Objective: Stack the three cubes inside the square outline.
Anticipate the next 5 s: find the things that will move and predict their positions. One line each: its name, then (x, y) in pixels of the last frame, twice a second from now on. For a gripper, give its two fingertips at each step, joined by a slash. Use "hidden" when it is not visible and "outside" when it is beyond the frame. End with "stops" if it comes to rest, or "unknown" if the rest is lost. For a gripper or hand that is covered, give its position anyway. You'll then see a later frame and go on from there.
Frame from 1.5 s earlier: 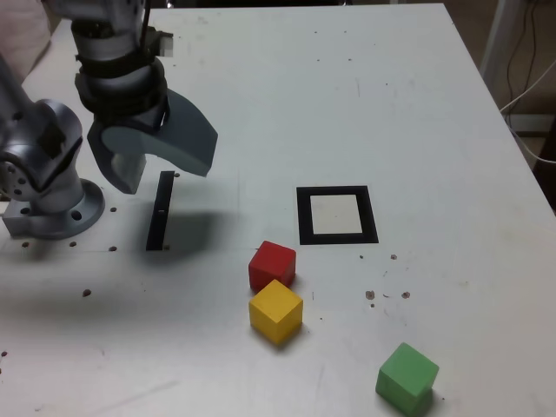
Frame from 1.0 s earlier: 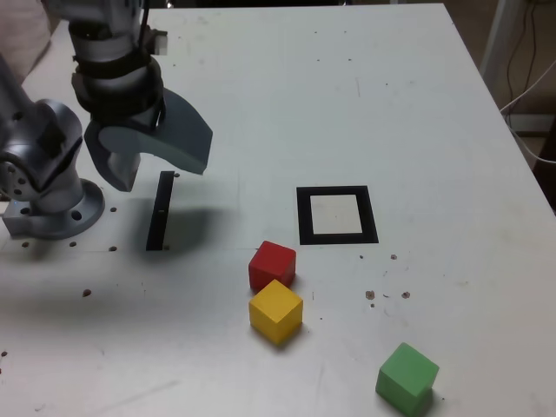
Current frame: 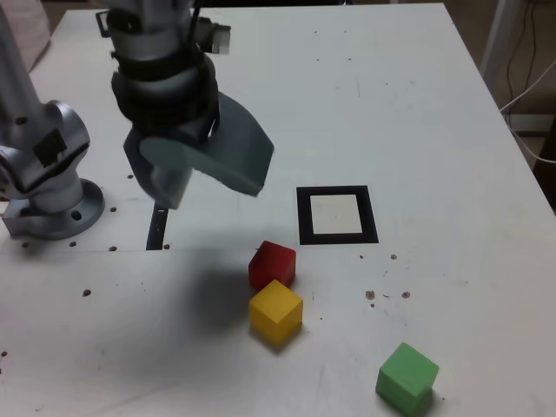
red cube: (272, 268) (272, 268) (272, 268) (272, 268) (272, 268) (272, 267) (277, 255) (296, 215) (311, 211) (325, 206) (336, 205)
gripper: (269, 204)/(184, 190) (281, 247)/(194, 228) (304, 262)/(225, 247) (308, 282)/(244, 266) (304, 283)/(252, 268) (295, 278)/(259, 269) (283, 266)/(258, 259) (324, 214)/(297, 210) (335, 203)/(310, 199) (345, 213)/(315, 206) (385, 220)/(324, 207)

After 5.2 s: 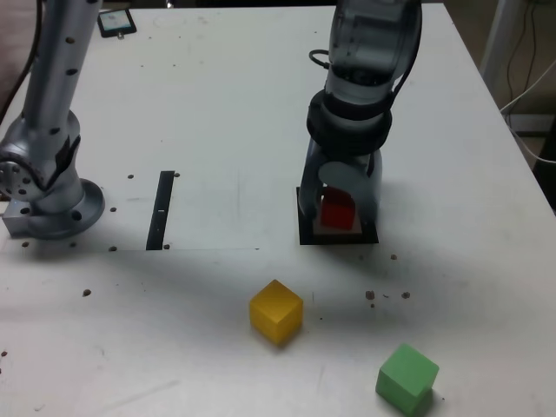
yellow cube: (276, 311) (276, 311) (276, 311) (276, 311) hidden hidden hidden (274, 308) (294, 221) (324, 163) (338, 158)
gripper: (393, 221)/(319, 204) (383, 186)/(300, 173) (331, 219)/(238, 210) (300, 318)/(217, 271) (288, 347)/(225, 285) (295, 360)/(246, 308) (284, 344)/(248, 306) (281, 329)/(255, 303) (291, 259)/(270, 247) (348, 154)/(326, 149) (347, 172)/(326, 166)

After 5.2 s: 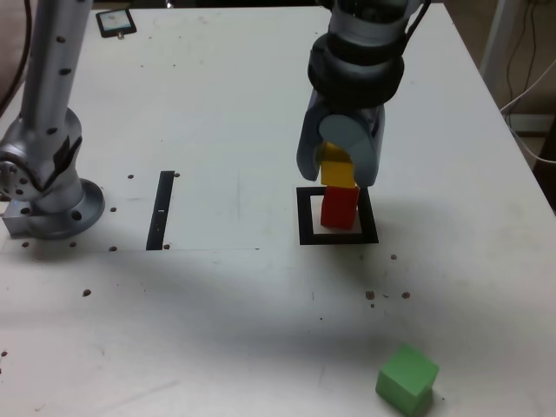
yellow cube: (339, 162) (341, 171) (343, 176) (345, 179) (347, 182) hidden hidden (347, 182) stops
gripper: (346, 177)/(325, 171) (349, 185)/(328, 179) (371, 196)/(329, 184) (393, 203)/(319, 180) (415, 200)/(324, 175) (456, 303)/(341, 267) (462, 388)/(354, 349) (441, 398)/(348, 356) outside/(374, 375) outside/(382, 382) (406, 394)/(382, 380)

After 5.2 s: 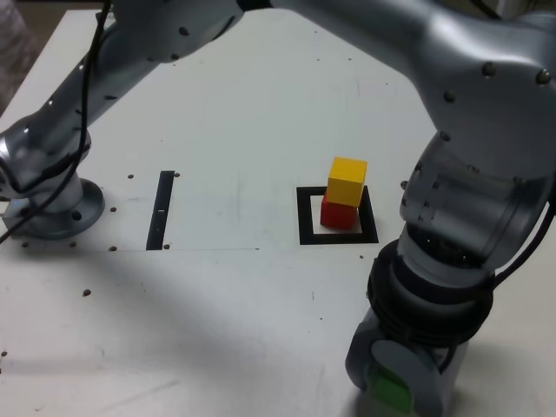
green cube: (400, 377) (368, 209) (341, 75) (338, 87) (349, 128) (346, 136) (346, 143) (347, 149) (347, 155) stops
gripper: (403, 388)/(385, 378) (345, 259)/(329, 251) (350, 58)/(333, 57) (345, 98)/(328, 96) (357, 138)/(341, 135) (353, 148)/(335, 145) (371, 163)/(337, 157) (410, 169)/(328, 155) (399, 150)/(312, 138) (307, 103)/(220, 92) (234, 153)/(153, 146)

